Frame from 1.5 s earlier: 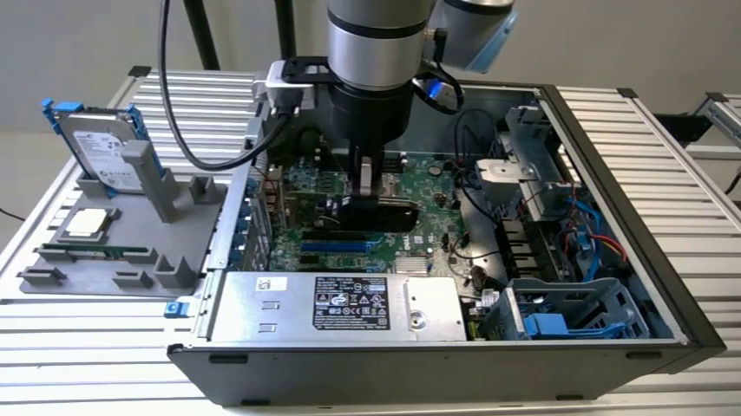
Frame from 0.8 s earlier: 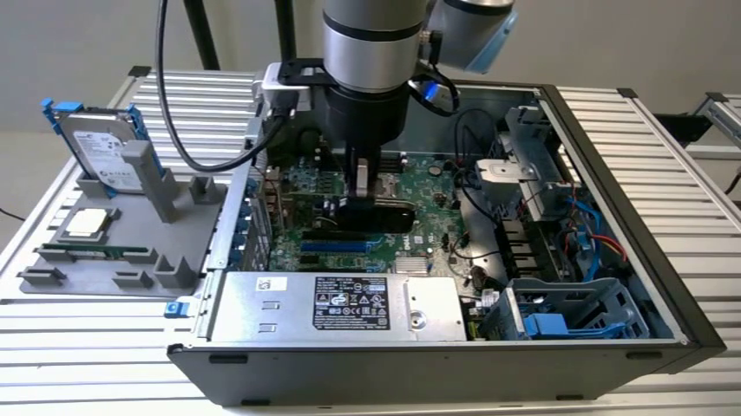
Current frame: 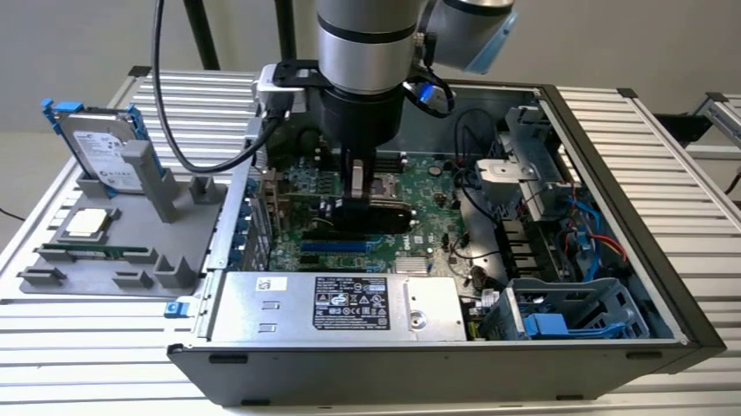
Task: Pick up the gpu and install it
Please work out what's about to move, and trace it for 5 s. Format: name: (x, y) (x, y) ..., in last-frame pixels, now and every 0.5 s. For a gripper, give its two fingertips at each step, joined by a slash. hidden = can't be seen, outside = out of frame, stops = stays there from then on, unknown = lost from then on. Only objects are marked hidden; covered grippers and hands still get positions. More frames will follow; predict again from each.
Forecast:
black graphics card: (346, 216) (346, 216) (346, 216) (345, 216) (344, 217) (343, 220) (340, 221) (338, 222) (336, 224) stops
gripper: (353, 210)/(353, 210) (352, 211)/(352, 211) (352, 211)/(352, 211) (352, 211)/(352, 211) (352, 211)/(352, 211) (349, 213)/(349, 213) (346, 215)/(346, 215) (344, 217)/(344, 217) (342, 218)/(342, 218) stops

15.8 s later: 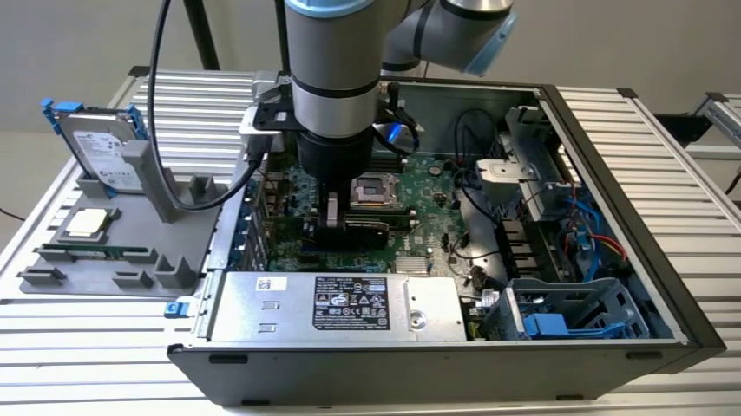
gripper: (334, 233)/(334, 233) (334, 233)/(334, 233) (334, 232)/(334, 232) (334, 232)/(334, 232) (334, 234)/(334, 234) (334, 235)/(334, 235) (334, 235)/(334, 235) (334, 235)/(334, 235) (334, 235)/(334, 235) (335, 204)/(332, 257) (335, 198)/(332, 252)

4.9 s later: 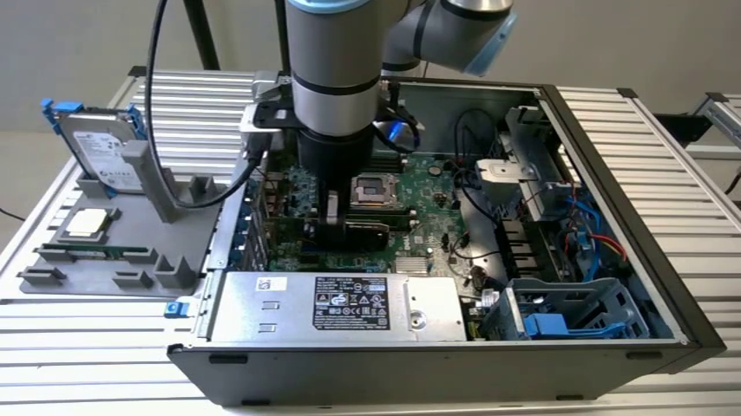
gripper: (335, 201)/(332, 254) (336, 190)/(332, 244) (334, 220)/(334, 220) stops

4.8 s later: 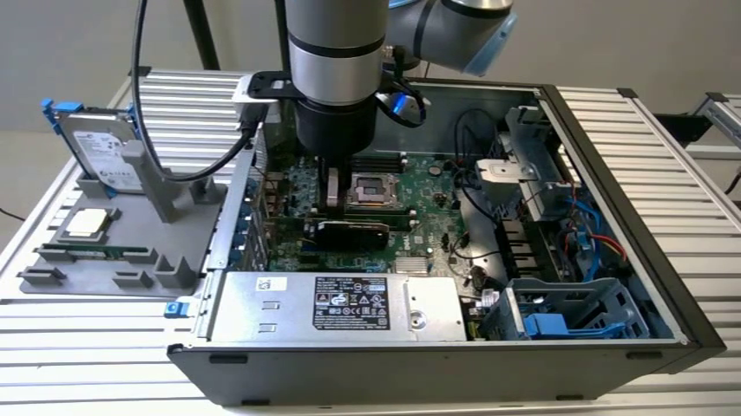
gripper: (334, 216)/(334, 216) (334, 216)/(334, 216) (334, 215)/(334, 215) (333, 212)/(333, 212) (330, 210)/(330, 210) (325, 209)/(325, 209) (318, 209)/(318, 209) (306, 207)/(306, 207) (301, 205)/(301, 205) (296, 203)/(295, 203) (289, 201)/(289, 201)

